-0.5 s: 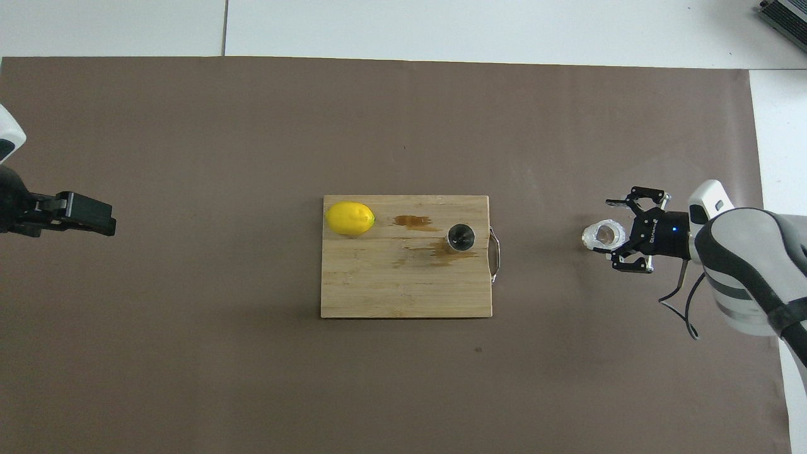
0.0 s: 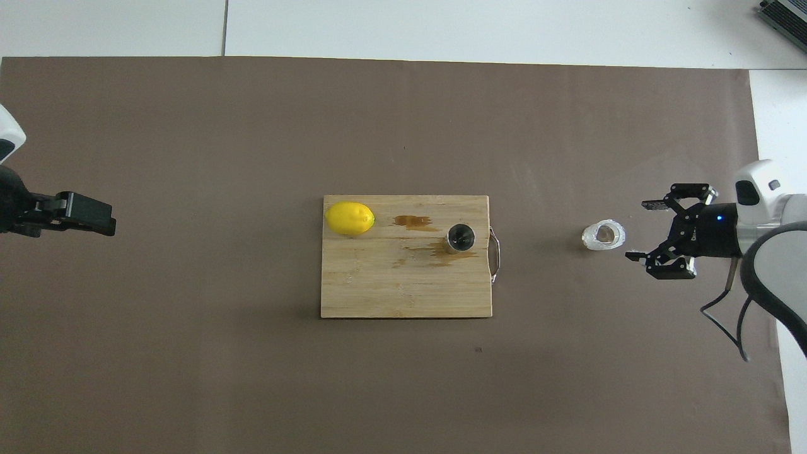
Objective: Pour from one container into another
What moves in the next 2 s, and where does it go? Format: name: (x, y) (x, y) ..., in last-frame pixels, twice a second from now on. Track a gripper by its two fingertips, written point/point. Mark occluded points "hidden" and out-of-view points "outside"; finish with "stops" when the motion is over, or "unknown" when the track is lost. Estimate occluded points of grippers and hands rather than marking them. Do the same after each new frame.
robot's right gripper: (640, 207)/(626, 254) (690, 215)/(658, 252) (720, 236)/(667, 243) (791, 237)/(726, 227) (798, 228)/(729, 221)

